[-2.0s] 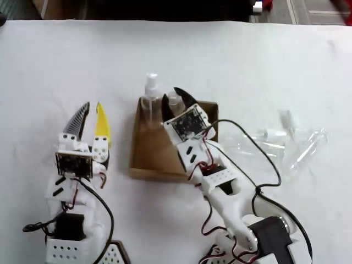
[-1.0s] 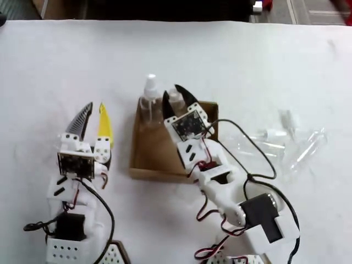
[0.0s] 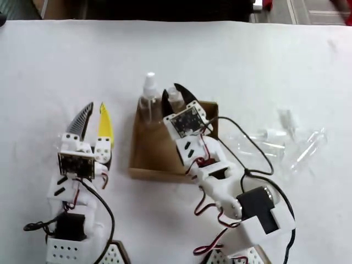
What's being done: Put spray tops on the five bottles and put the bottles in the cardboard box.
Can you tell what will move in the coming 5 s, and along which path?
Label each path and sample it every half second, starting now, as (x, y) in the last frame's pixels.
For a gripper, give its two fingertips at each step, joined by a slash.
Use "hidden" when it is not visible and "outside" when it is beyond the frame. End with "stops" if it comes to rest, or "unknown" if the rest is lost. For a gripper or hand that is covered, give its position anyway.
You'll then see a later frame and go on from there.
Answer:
left gripper: (92, 102)/(102, 102) (92, 102)/(102, 102) (92, 102)/(102, 102) (92, 102)/(102, 102) (92, 102)/(102, 102) (92, 102)/(102, 102) (93, 103)/(103, 103) (94, 103)/(103, 104) (108, 106)/(118, 108) (107, 110)/(117, 112) (106, 113)/(116, 116)
right gripper: (165, 89)/(174, 83) (168, 87)/(184, 78) (168, 87)/(184, 78) (168, 87)/(184, 78) (173, 86)/(191, 76) (284, 89)/(300, 87) (342, 95)/(351, 99) (325, 94)/(341, 98) (300, 107)/(319, 113) (296, 111)/(315, 117) (293, 116)/(312, 121)

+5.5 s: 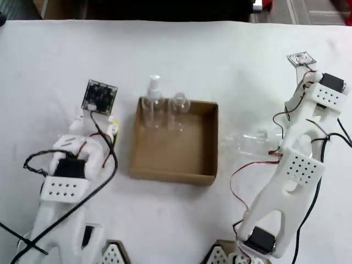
clear plastic bottle: (305, 151) hidden (311, 152) (319, 157) (336, 173) (348, 190) hidden (333, 167) (323, 164) hidden hidden
clear plastic bottle: (257, 147) (257, 147) (257, 147) (257, 147) (257, 147) (257, 147) (257, 147) (257, 147) (256, 147) (255, 146) (248, 146)
left gripper: (105, 117)/(115, 119) (91, 113)/(103, 115) (86, 112)/(97, 113) stops
right gripper: (289, 120)/(308, 125) (285, 121)/(302, 125) (282, 121)/(296, 124) (282, 107)/(295, 110) (283, 86)/(295, 89) (282, 74)/(294, 77) outside outside (328, 140)/(339, 146) (298, 127)/(309, 132) (285, 118)/(297, 123)

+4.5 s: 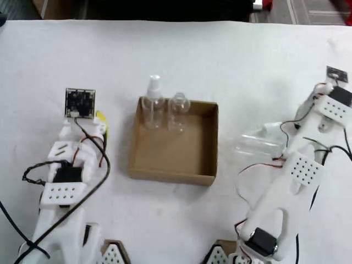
white spray top: hidden hidden hidden hidden hidden hidden (244, 62) (218, 52) (186, 43) (180, 46) (177, 52)
clear plastic bottle: (255, 146) (248, 146) (248, 146) (248, 145) (248, 145) (248, 145) (248, 145) hidden (248, 145) stops
right gripper: (298, 127)/(309, 132) (285, 118)/(297, 123) (295, 107)/(307, 112) (325, 74)/(337, 79) (308, 47)/(322, 48) (270, 43)/(288, 43) (230, 49)/(251, 50) (206, 38)/(223, 36) (175, 30)/(192, 29) (170, 34)/(185, 32) (167, 40)/(182, 38)

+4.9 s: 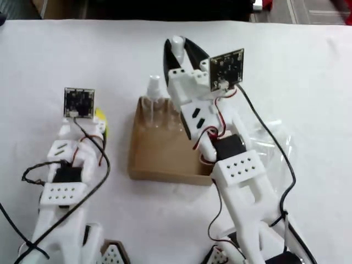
white spray top: (178, 51) (174, 58) (174, 60) hidden hidden hidden hidden (178, 94) stops
left gripper: (85, 108)/(97, 108) (85, 108)/(97, 108) (85, 108)/(97, 108) (85, 108)/(97, 108) (85, 108)/(97, 108) (85, 108)/(97, 108) (85, 108)/(97, 108) (85, 108)/(97, 108) (81, 110)/(93, 111) (73, 115)/(97, 116) (55, 115)/(94, 113)
right gripper: (168, 38)/(183, 37) (164, 46)/(178, 44) (164, 49)/(179, 47) (165, 48)/(181, 45) (166, 47)/(184, 43) (170, 44)/(188, 39) (182, 46)/(200, 42) (224, 70)/(242, 70) (245, 99)/(258, 100) (247, 112)/(264, 114) (243, 113)/(266, 113)

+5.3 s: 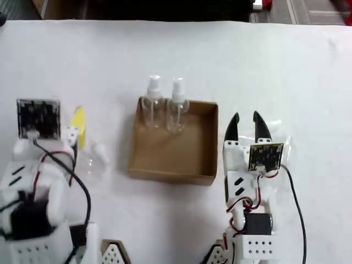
clear plastic bottle: (79, 159) (79, 159) (79, 159) (80, 159) (86, 160) (93, 161) (99, 158) (102, 140) (106, 122) (121, 113) (151, 120)
white spray top: (101, 152) (101, 152) (101, 152) (102, 152) (105, 149) (108, 146) (111, 144) hidden hidden hidden hidden
left gripper: (37, 109)/(80, 106) (48, 127)/(79, 137) (54, 124)/(80, 144) (59, 124)/(81, 151) (67, 133)/(84, 160) (74, 141)/(87, 168) (81, 146)/(92, 171) (84, 133)/(103, 156) (88, 120)/(113, 141) (105, 114)/(135, 131) (138, 118)/(166, 132)

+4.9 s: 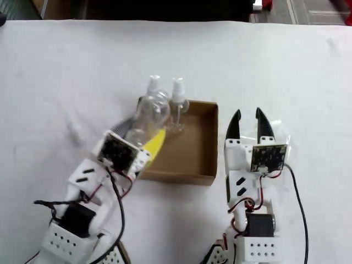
clear plastic bottle: (149, 118) (160, 129) (171, 140) (182, 151) (185, 155) (187, 158) (187, 160) (187, 161) (188, 162) (186, 156) (178, 145)
left gripper: (136, 116)/(164, 129) (148, 124)/(173, 141) (160, 132)/(181, 153) (172, 140)/(190, 165) (175, 143)/(193, 167) (178, 146)/(196, 170) (175, 150)/(195, 174) (173, 153)/(194, 177) (171, 155)/(192, 178) (177, 143)/(196, 166) (168, 133)/(186, 156)
right gripper: (239, 109)/(258, 107) (223, 119)/(249, 113) (207, 129)/(241, 118) (191, 140)/(232, 124) (194, 137)/(227, 124) (197, 134)/(222, 124) (198, 132)/(215, 127) (200, 131)/(207, 130) (203, 130)/(208, 129) (199, 127)/(203, 126) (178, 137)/(182, 133)

